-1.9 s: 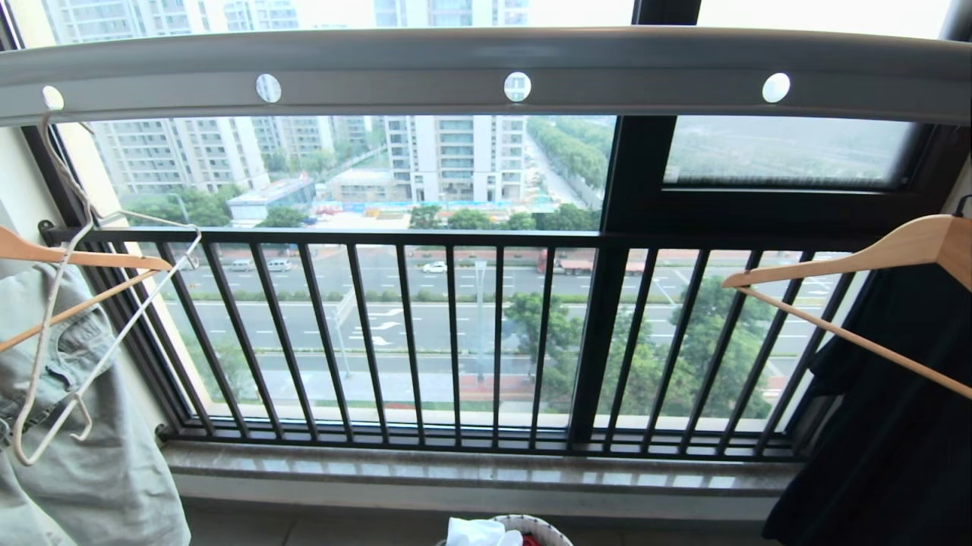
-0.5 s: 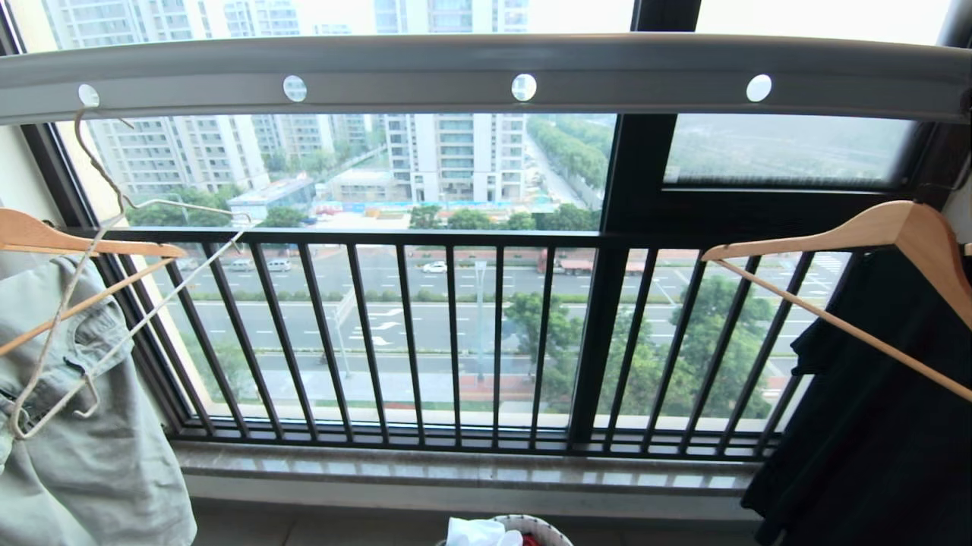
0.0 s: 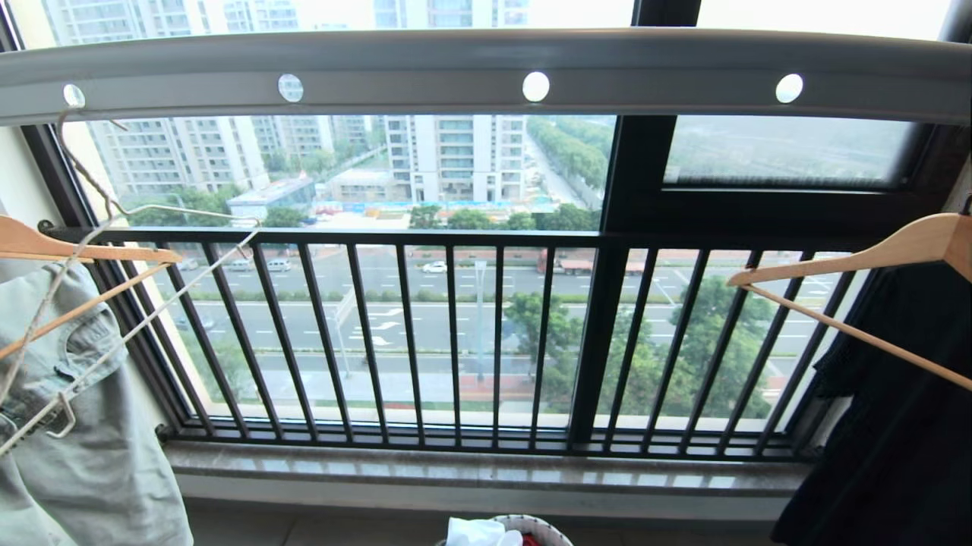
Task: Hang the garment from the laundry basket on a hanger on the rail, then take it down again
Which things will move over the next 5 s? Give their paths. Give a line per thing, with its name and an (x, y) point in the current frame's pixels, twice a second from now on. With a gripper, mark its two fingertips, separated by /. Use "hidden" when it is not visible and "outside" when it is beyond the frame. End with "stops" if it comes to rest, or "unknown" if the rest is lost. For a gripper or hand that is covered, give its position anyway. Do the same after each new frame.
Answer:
beige wire hanger: (115, 276) (109, 276) (109, 274) (117, 267) (130, 261) (125, 265) (114, 274) (113, 274) (116, 272) (126, 264) (126, 266)
robot's left gripper: outside outside outside outside outside outside outside/(66, 261) (62, 273)/(108, 258) (62, 300)/(108, 287) (64, 301)/(105, 290) (73, 292)/(110, 286)

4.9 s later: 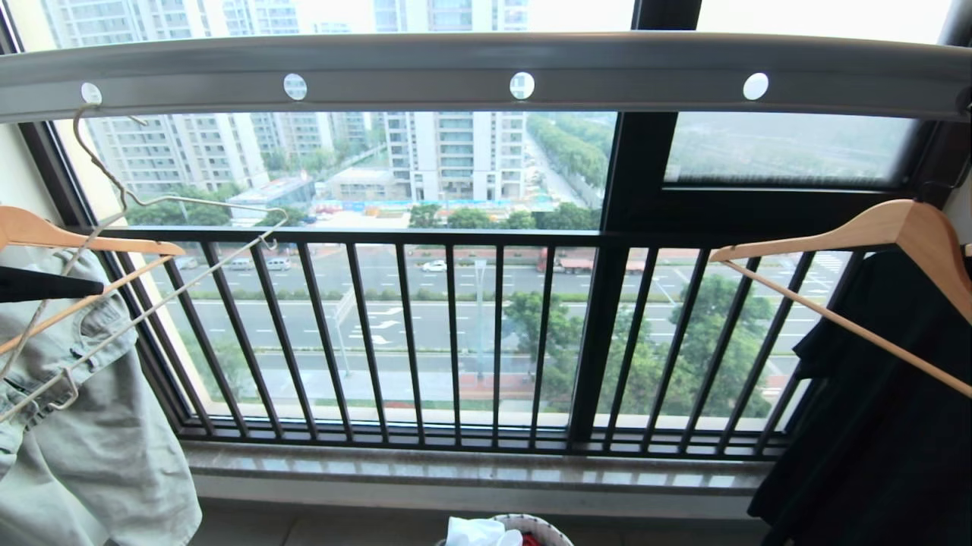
beige wire hanger: (129, 264) (119, 273) (105, 281) (96, 282) (105, 276) (117, 270) (126, 269) (112, 273) (106, 273) (117, 257) (99, 264)
robot's left gripper: (73, 293)/(109, 287) (76, 289)/(114, 281) (76, 305)/(130, 296) (74, 299)/(129, 291) (66, 304)/(126, 294) (58, 294)/(128, 281) (60, 295)/(137, 283) (83, 294)/(165, 282) (100, 292)/(159, 285) (134, 292)/(142, 291) (128, 293)/(134, 292)

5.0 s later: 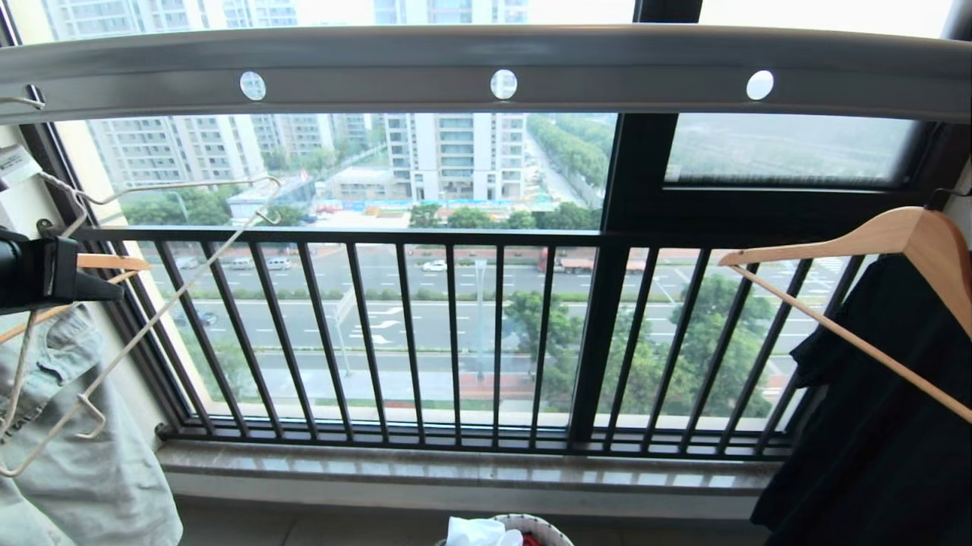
beige wire hanger: (99, 264) (64, 251) (38, 214) (21, 206) (35, 220) (124, 335) (215, 417) (270, 443) (295, 441) (302, 442) (309, 443)
robot's left gripper: (128, 293)/(134, 292) (93, 283)/(99, 281) (61, 248)/(68, 246) (14, 243)/(22, 240) (34, 262)/(41, 260) (135, 376)/(139, 378) (192, 472)/(193, 479) (244, 494)/(243, 500) (260, 491)/(260, 497) (264, 488)/(264, 494) (271, 488)/(271, 493)

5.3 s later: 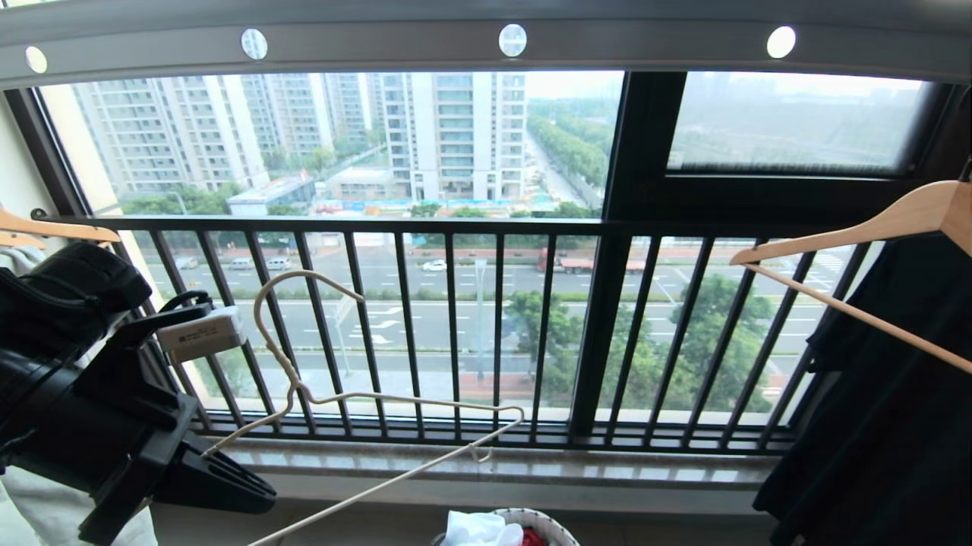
white printed T-shirt: (483, 535) (483, 533) (483, 529) (484, 526) (486, 520) (488, 512) (489, 502) (490, 491) (491, 484) stops

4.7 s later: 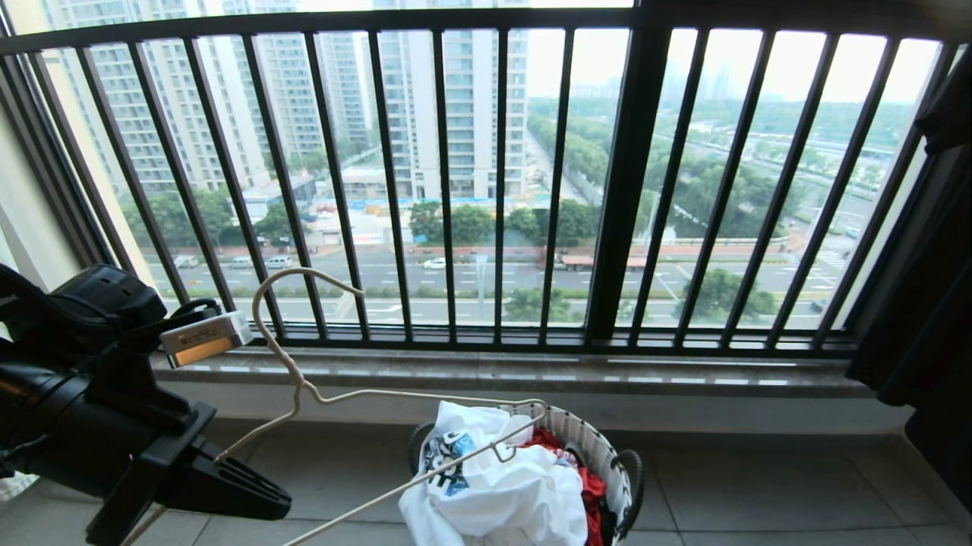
beige wire hanger: (320, 446) (318, 447) (309, 444) (305, 443) (297, 449) (289, 449) (283, 442) (281, 429) (280, 409) (279, 387) (258, 352)
white printed T-shirt: (491, 484) (492, 481) (494, 469) (494, 457) (495, 449) (496, 440) stops
robot's left gripper: (290, 496)/(290, 500) (287, 499)/(286, 504) (282, 496)/(281, 502) (278, 497)/(276, 503) (270, 507)/(268, 513) (262, 509)/(261, 517) (261, 499)/(259, 506) (263, 492)/(262, 498) (275, 462)/(273, 466) (268, 447)/(266, 452) (258, 416)/(257, 419)
robot's right gripper: outside outside outside outside outside outside outside outside outside outside (722, 350)/(723, 349)

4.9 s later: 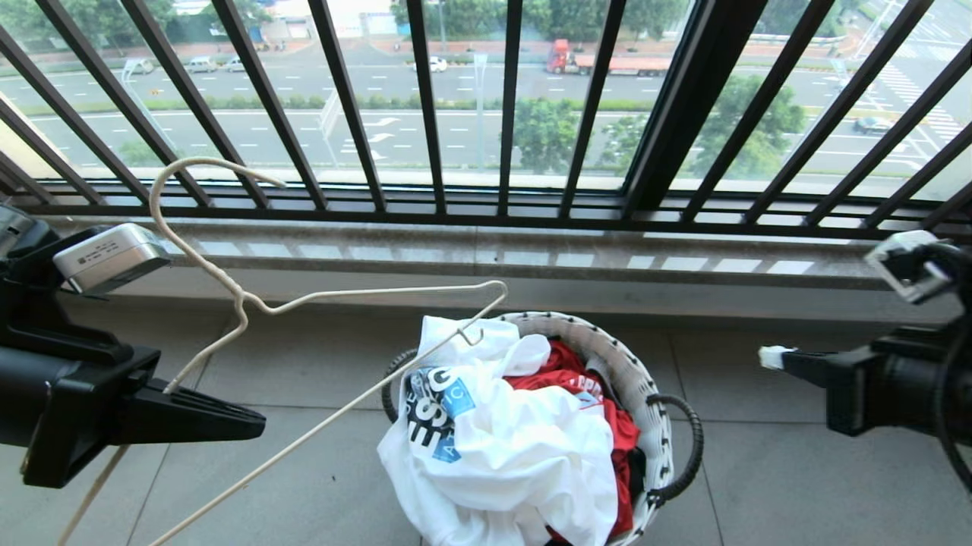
beige wire hanger: (263, 356) (227, 321) (181, 292) (170, 284) stops
white printed T-shirt: (497, 434) (497, 434) (497, 434) (497, 434) (497, 434) (496, 434) (499, 436) (519, 448) (560, 465) (550, 466) (552, 463)
robot's left gripper: (260, 419)/(259, 422) (236, 385)/(235, 387) (200, 343)/(200, 345) stops
robot's right gripper: (762, 356)/(763, 355) (547, 353)/(548, 353) (450, 424)/(491, 397) (432, 441)/(489, 396) (449, 440)/(483, 410) (480, 428)/(482, 427) (555, 444)/(556, 443) (641, 462)/(642, 460) (722, 512)/(722, 510) (687, 530)/(687, 521) (674, 542)/(683, 471)

